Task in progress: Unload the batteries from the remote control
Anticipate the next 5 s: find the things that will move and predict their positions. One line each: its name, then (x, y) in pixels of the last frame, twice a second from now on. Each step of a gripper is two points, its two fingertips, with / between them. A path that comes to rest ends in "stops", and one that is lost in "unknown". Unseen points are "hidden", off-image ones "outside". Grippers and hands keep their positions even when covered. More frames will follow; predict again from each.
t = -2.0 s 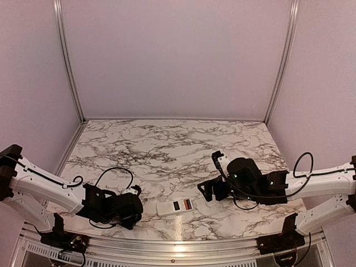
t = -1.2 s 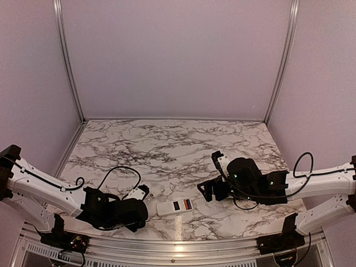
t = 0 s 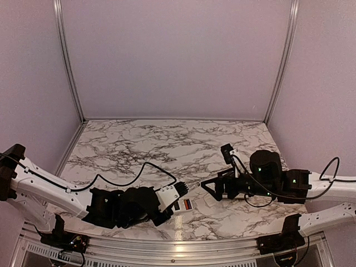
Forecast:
thin clear-handled screwdriver: (186, 192) (190, 199) (193, 200) (195, 199) (195, 199) (196, 199) (196, 199) (196, 199) (196, 199) (197, 197) (199, 195)
robot's left gripper: (176, 198)/(176, 199) (185, 203)/(185, 204) (190, 202)/(191, 203) (190, 202)/(190, 204) (190, 203)/(191, 204) (191, 202)/(191, 203) (191, 202)/(192, 203) (191, 201)/(192, 202) (191, 200)/(191, 202) (191, 200)/(191, 202) (183, 190)/(192, 215)
robot's right gripper: (201, 184)/(218, 175) (200, 197)/(212, 188) (194, 201)/(204, 193) (194, 200)/(200, 195) (195, 200)/(198, 197) (194, 202)/(197, 199) (194, 201)/(195, 200) (193, 202)/(195, 200) (194, 202)/(195, 201) (194, 202)/(195, 201) (197, 198)/(198, 197)

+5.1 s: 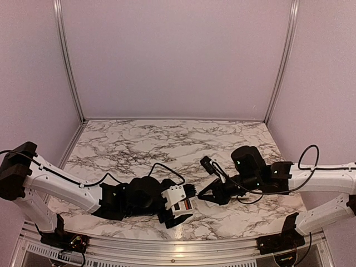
white remote control: (175, 207) (175, 207) (175, 207) (175, 207) (175, 207) (175, 207) (176, 208) (178, 205) (179, 199) (175, 200) (174, 202)
thin clear-handled screwdriver: (200, 195) (202, 193) (203, 192) (204, 191) (204, 192) (205, 192) (205, 192) (206, 192) (208, 188) stops
dark purple battery: (189, 204) (189, 204) (189, 204) (189, 204) (189, 204) (189, 204) (191, 205) (192, 202) (193, 195) (190, 196) (189, 199)
robot's left gripper: (181, 188)/(191, 214) (151, 165)/(170, 182) (139, 175)/(156, 192) (155, 189)/(165, 208) (165, 195)/(172, 215) (168, 200)/(174, 220) (171, 205)/(174, 217) (171, 201)/(174, 214) (175, 195)/(179, 209) (170, 194)/(173, 208) (169, 196)/(172, 210)
robot's right gripper: (199, 196)/(200, 195) (203, 192)/(204, 190) (202, 192)/(203, 191) (202, 193)/(203, 191) (202, 193)/(203, 192) (202, 194)/(203, 192) (202, 194)/(204, 193) (203, 193)/(204, 192) (206, 189)/(207, 187) stops

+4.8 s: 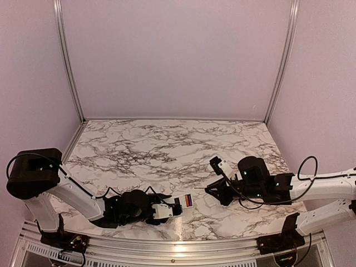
white remote control: (174, 203) (175, 200) (178, 198) (178, 199) (175, 204) (173, 207) (172, 210) stops
thin clear-handled screwdriver: (209, 188) (209, 187) (210, 186) (210, 186) (210, 186) (207, 192) (203, 201) (200, 204) stops
dark purple battery: (190, 200) (190, 197) (192, 194) (193, 196) (190, 201) (188, 206) (187, 210) stops
robot's left gripper: (170, 197)/(172, 211) (169, 194)/(172, 209) (170, 191)/(174, 205) (172, 194)/(175, 208) (169, 198)/(171, 212) (168, 201)/(168, 216) (167, 204)/(166, 218) (168, 204)/(167, 218) stops
robot's right gripper: (206, 190)/(207, 188) (207, 188)/(208, 186) (207, 187)/(209, 186) (208, 186)/(209, 185) (207, 187)/(209, 186) (202, 194)/(204, 192) (201, 203)/(202, 201) (198, 208)/(200, 206) (196, 206)/(198, 204) stops

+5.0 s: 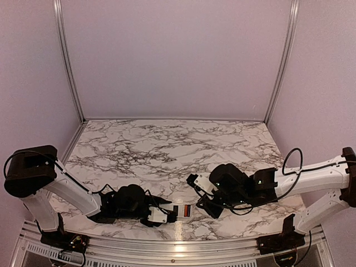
white remote control: (174, 211) (174, 211) (175, 212) (175, 212) (175, 212) (172, 212) (170, 212) (168, 212) (166, 213) stops
thin clear-handled screwdriver: (200, 204) (202, 204) (198, 211) (200, 211) (198, 211) (196, 210) (194, 209) (192, 207) (190, 206) stops
dark purple battery: (189, 211) (189, 211) (190, 214) (190, 214) (190, 214) (187, 213) (185, 213) (183, 213) (181, 214) stops
robot's left gripper: (170, 203)/(169, 217) (170, 203)/(169, 217) (172, 205)/(170, 219) (172, 205)/(170, 219) (171, 205)/(169, 219) (170, 205)/(168, 219) (166, 204)/(165, 218) (164, 204)/(163, 218) (162, 204)/(161, 218) stops
robot's right gripper: (198, 205)/(199, 203) (200, 205)/(201, 203) (193, 209)/(194, 207) (198, 209)/(199, 206) (197, 209)/(198, 206) (196, 210)/(196, 207) (192, 210)/(192, 207) (190, 209)/(191, 207) (188, 209)/(189, 207) stops

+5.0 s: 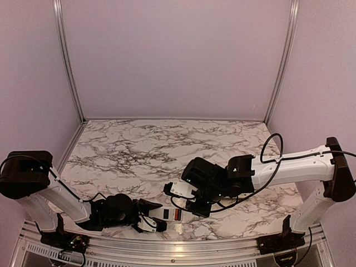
white remote control: (164, 214) (164, 214) (164, 213) (163, 210) (162, 199) (162, 196) (162, 196) (163, 196) (164, 197) stops
thin clear-handled screwdriver: (188, 205) (188, 205) (187, 205) (186, 204) hidden hidden hidden (193, 201) (194, 198) (195, 195) (195, 195)
dark purple battery: (180, 215) (180, 215) (179, 213) (179, 213) hidden (170, 214) stops
robot's left gripper: (161, 205)/(159, 218) (160, 204)/(159, 218) (160, 204)/(159, 217) (159, 203)/(159, 216) (158, 197)/(158, 211) (156, 188)/(158, 201) (157, 189)/(159, 202) (158, 189)/(159, 203) (159, 189)/(161, 203) (161, 190)/(163, 204) (162, 190)/(164, 205)
robot's right gripper: (186, 210)/(187, 207) (186, 210)/(187, 207) (185, 209)/(186, 206) (185, 208)/(186, 206) (180, 215)/(181, 212) (182, 228)/(182, 226) (185, 217)/(186, 214) (189, 202)/(190, 200) (193, 200)/(194, 198) (193, 197)/(194, 195) (193, 195)/(195, 193)

